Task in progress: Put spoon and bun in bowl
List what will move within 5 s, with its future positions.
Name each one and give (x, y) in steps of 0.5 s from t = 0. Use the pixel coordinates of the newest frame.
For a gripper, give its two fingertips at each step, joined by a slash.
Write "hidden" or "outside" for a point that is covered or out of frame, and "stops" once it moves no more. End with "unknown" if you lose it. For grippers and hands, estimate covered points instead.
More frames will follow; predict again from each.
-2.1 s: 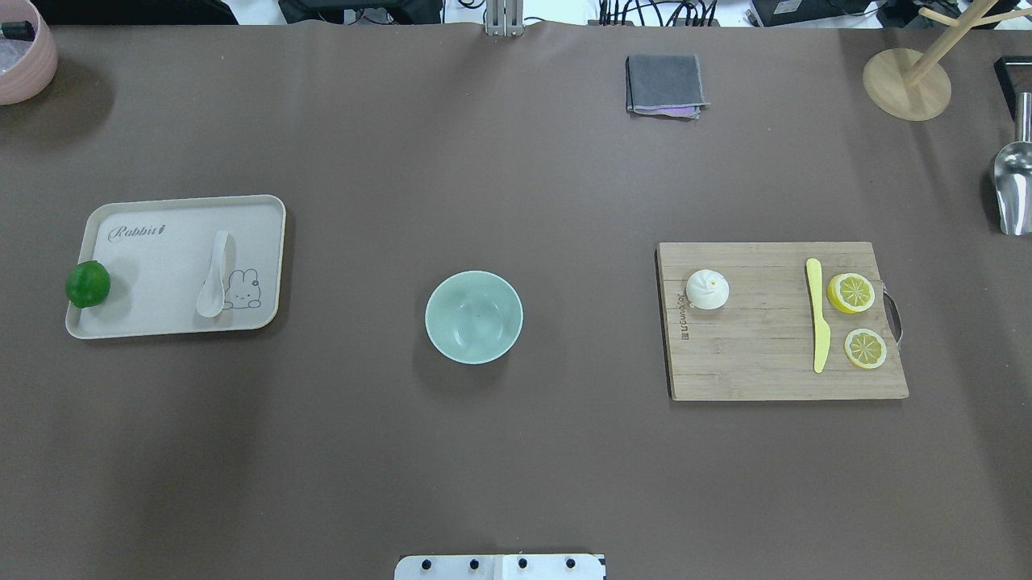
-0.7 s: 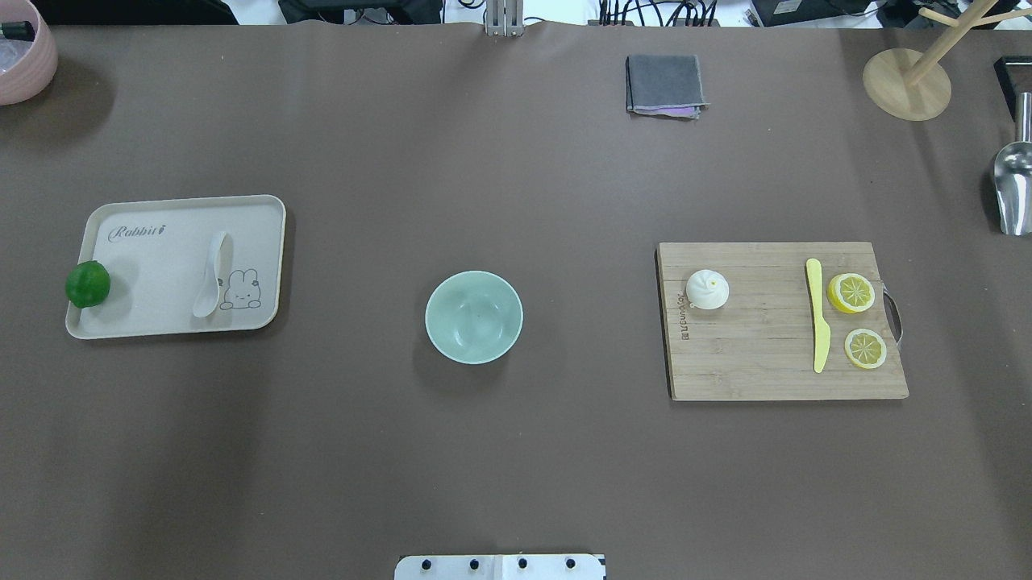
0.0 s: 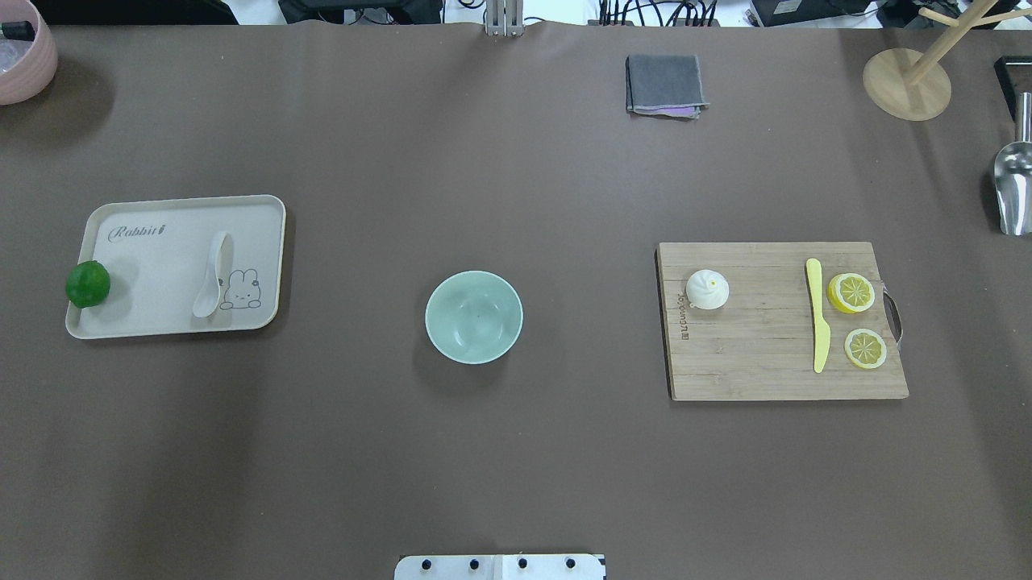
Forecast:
white ceramic spoon: (211, 277) (211, 277) (211, 277) (211, 277) (211, 277) (211, 277) (211, 277) (211, 277) (211, 277) (225, 272) (280, 261)
robot's left gripper: outside outside outside outside (14, 196)/(76, 196) (110, 206)/(162, 208) (176, 238)/(216, 242) (191, 255)/(223, 259) (203, 260)/(229, 263) (222, 254)/(232, 256) (313, 232)/(323, 233)
robot's right gripper: outside outside outside (942, 221)/(1001, 224) (775, 237)/(833, 244) (733, 270)/(792, 274) (725, 276)/(784, 280) (724, 278)/(784, 281) (723, 278)/(783, 281) (723, 277)/(783, 281) (714, 268)/(773, 271)

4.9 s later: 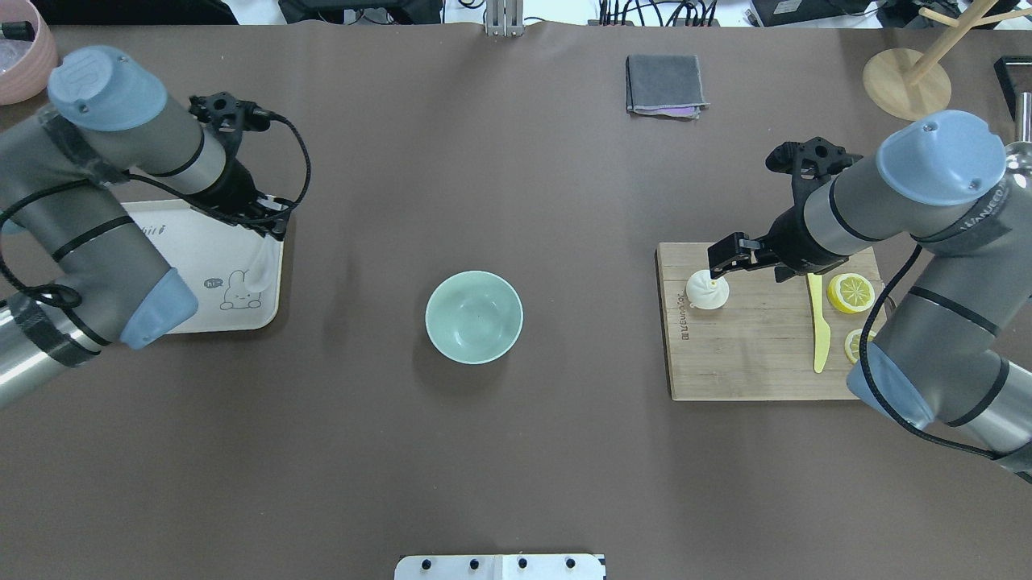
white ceramic spoon: (261, 258) (359, 277) (457, 297) (482, 305) stops
white steamed bun: (706, 288) (706, 288) (706, 288) (706, 288) (698, 286) (674, 279) (625, 278) (474, 313) (473, 340) (469, 339) (465, 338)
robot's left gripper: (287, 232)/(297, 233) (422, 261)/(432, 261) (475, 275)/(485, 275) (465, 271)/(499, 272) (453, 265)/(512, 266) (447, 245)/(506, 245) (332, 200)/(389, 205) (217, 177)/(272, 187) (202, 178)/(258, 189) (135, 177)/(192, 190) outside/(14, 179)
robot's right gripper: (718, 271)/(777, 274) (705, 266)/(763, 269) (694, 274)/(752, 276) (693, 276)/(747, 277) (698, 286)/(731, 287) (697, 286)/(705, 286) (585, 268)/(593, 269) (477, 293)/(485, 295) (496, 274)/(543, 287) (650, 233)/(710, 248) (869, 196)/(930, 196)

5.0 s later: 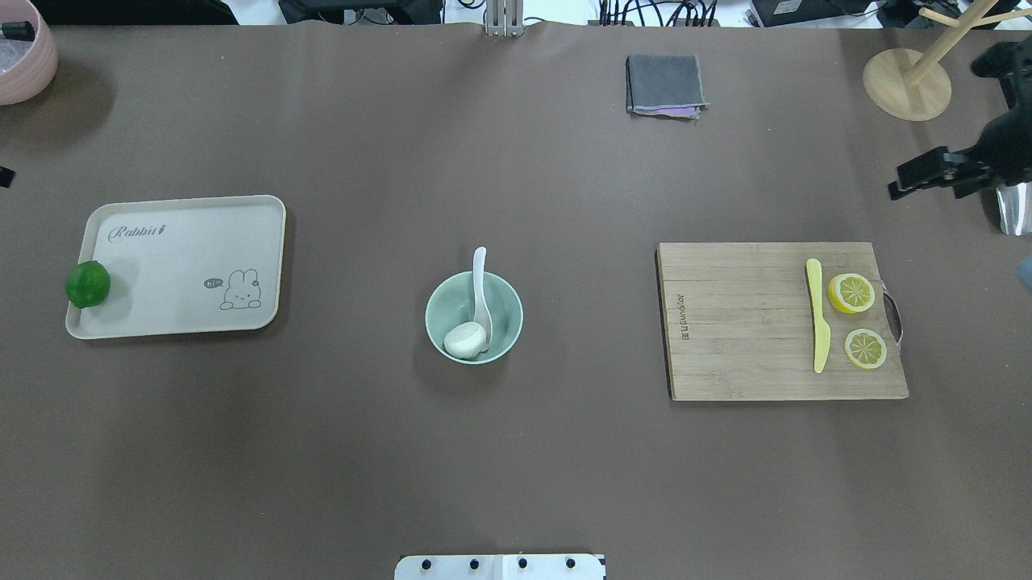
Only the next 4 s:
robot's right gripper: (891, 194)/(952, 193) outside outside outside outside outside outside outside outside

